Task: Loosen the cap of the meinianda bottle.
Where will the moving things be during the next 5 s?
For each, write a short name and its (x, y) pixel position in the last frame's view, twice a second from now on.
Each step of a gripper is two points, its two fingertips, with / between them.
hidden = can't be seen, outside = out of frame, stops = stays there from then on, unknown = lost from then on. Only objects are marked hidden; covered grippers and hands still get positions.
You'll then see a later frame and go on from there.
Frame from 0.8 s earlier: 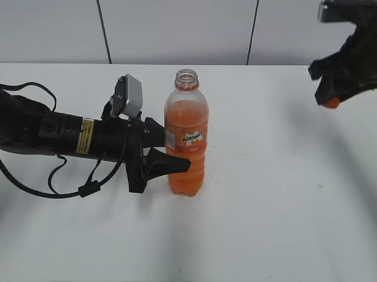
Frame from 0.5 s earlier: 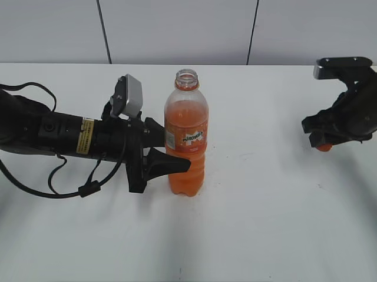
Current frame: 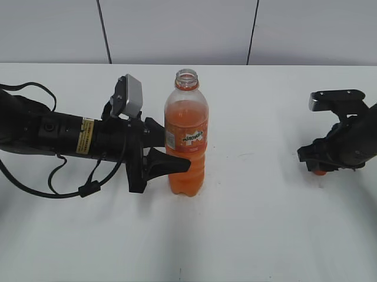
orange bottle cap: (319, 167) (317, 172) (311, 176) stops
robot's left gripper: (178, 142)/(181, 158) (178, 143)/(181, 158) (177, 141)/(181, 159) (164, 143)/(166, 169) (120, 102)/(127, 125) (33, 63)/(58, 78) outside/(11, 57) outside outside outside outside
robot's right gripper: (309, 170)/(322, 168) (306, 174)/(324, 171) (300, 177)/(331, 171) (302, 174)/(332, 169) (310, 136)/(341, 128) (315, 92)/(346, 81) (343, 44)/outside (368, 37)/outside outside outside outside

